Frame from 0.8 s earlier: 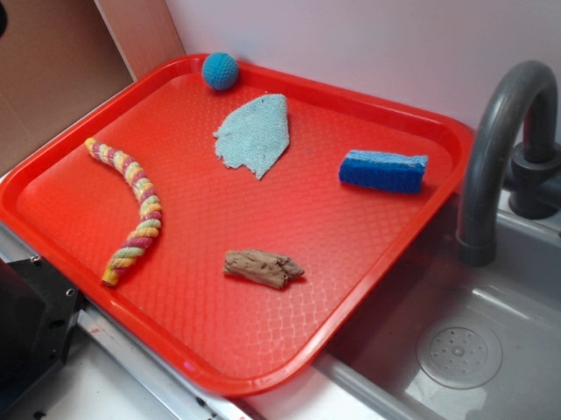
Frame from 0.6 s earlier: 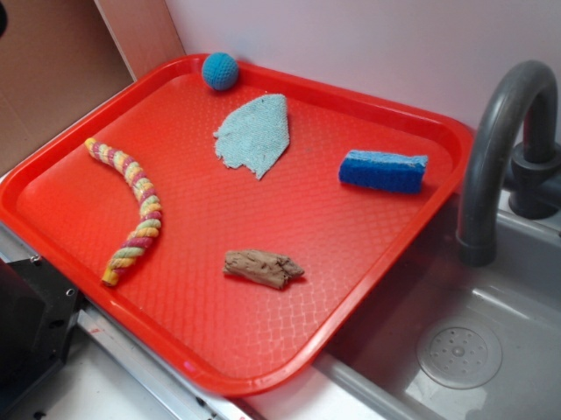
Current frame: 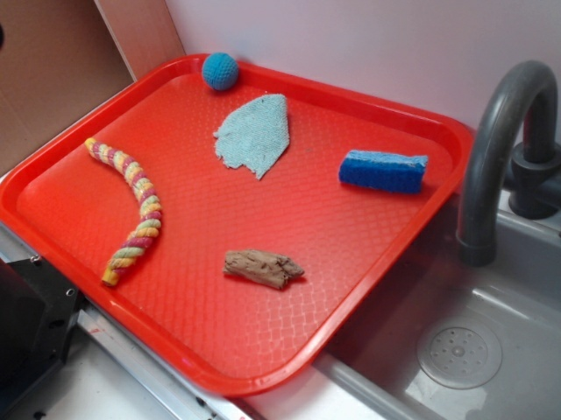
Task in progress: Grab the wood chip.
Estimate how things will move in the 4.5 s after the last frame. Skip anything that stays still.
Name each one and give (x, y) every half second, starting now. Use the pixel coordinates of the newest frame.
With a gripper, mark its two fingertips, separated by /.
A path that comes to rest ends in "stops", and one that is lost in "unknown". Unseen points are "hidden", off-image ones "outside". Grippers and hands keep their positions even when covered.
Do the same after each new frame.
brown wood chip: (262, 269) (262, 269) (262, 269) (262, 269) (262, 269) (262, 269) (262, 269) (259, 270) (242, 279) (235, 238)
robot's right gripper: outside/(5, 39) (89, 27)/(70, 74) (185, 116)/(128, 162) (240, 157)/(195, 204) (276, 227)/(234, 276) (290, 254)/(252, 306) (294, 265)/(255, 321) (284, 280)/(253, 326) (272, 284)/(252, 318) (258, 199)/(250, 223)

